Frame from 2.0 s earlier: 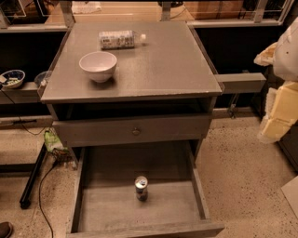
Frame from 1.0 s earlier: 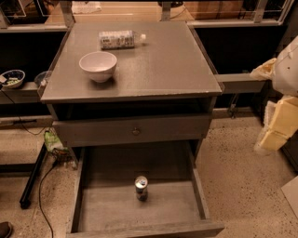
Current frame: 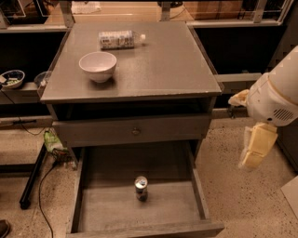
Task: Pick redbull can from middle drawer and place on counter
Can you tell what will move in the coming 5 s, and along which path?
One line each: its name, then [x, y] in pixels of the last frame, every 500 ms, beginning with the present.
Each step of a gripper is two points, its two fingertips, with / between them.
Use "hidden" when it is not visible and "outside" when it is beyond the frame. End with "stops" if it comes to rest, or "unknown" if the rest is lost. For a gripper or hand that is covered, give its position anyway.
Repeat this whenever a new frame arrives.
robot gripper with yellow fingers: [230, 101]/[245, 167] [218, 109]/[233, 168] [210, 114]/[223, 170] [207, 124]/[219, 177] [203, 130]/[216, 182] [193, 148]/[205, 196] [186, 158]/[199, 204] [184, 159]/[198, 203] [180, 161]/[197, 200] [176, 163]/[196, 197] [173, 162]/[192, 197]

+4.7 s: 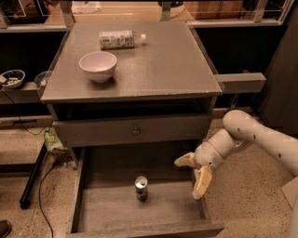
robot gripper with yellow fingers: [176, 163]/[196, 197] [172, 162]/[190, 197] [166, 162]/[181, 197] [161, 163]/[174, 197] [161, 165]/[172, 199] [158, 167]/[168, 200] [156, 169]/[163, 201] [153, 169]/[158, 200] [149, 168]/[153, 198] stops

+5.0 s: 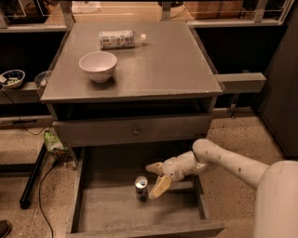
silver and blue Red Bull can: [142, 188] [142, 188] [142, 188] [142, 188] [142, 188] [142, 188] [142, 189] [141, 190] [141, 193] [141, 195] [139, 195]
robot gripper with yellow fingers: [147, 168]/[152, 197] [146, 171]/[151, 200] [144, 171]/[149, 200] [140, 170]/[145, 199] [136, 172]/[142, 201] [138, 172]/[144, 202] [139, 173]/[146, 203] [135, 179]/[140, 198] [134, 183]/[138, 195] [134, 185]/[137, 192] [134, 183]/[137, 188]

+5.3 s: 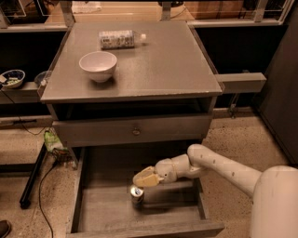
silver and blue Red Bull can: [137, 195] [133, 182] [135, 178] [141, 179] [147, 180] [144, 173] [138, 159] [133, 148] [136, 143] [144, 134] [155, 108]
robot gripper with yellow fingers: [134, 179]/[136, 184] [128, 163]/[130, 168] [130, 158]/[132, 162] [136, 157]/[138, 162] [142, 157]/[144, 162] [139, 151]/[142, 156] [132, 137]/[135, 142] [127, 126]/[129, 130] [129, 120]/[132, 125] [136, 110]/[139, 115] [147, 84]/[151, 88]

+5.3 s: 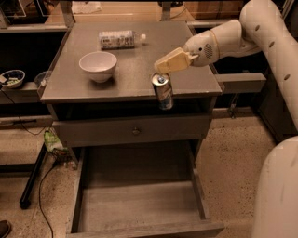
silver and blue Red Bull can: [163, 91] [162, 84] [161, 66] [158, 68] [156, 69] [152, 72] [150, 74] [149, 74] [149, 73] [156, 63] [159, 58]
robot gripper with yellow fingers: [155, 66]/[158, 71] [154, 58]/[158, 63] [154, 40]/[156, 45] [152, 41]/[155, 45] [150, 42]/[152, 47] [147, 44]/[149, 49] [145, 46]/[148, 51] [144, 46]/[146, 51] [143, 45]/[146, 50] [152, 34]/[154, 39] [156, 29]/[158, 34]

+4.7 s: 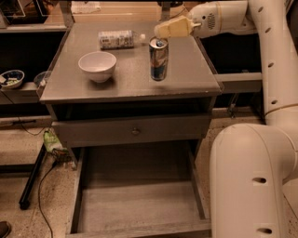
silver and blue Red Bull can: [159, 59] [159, 57] [159, 56] [149, 61] [144, 65] [141, 67] [139, 69] [137, 69] stops
robot gripper with yellow fingers: [155, 30]/[157, 35] [156, 29]/[158, 34] [156, 28]/[158, 33] [146, 35]/[148, 40] [140, 39]/[142, 44] [137, 42]/[139, 46] [133, 44]/[135, 48] [130, 44]/[132, 48] [128, 44]/[131, 49] stops

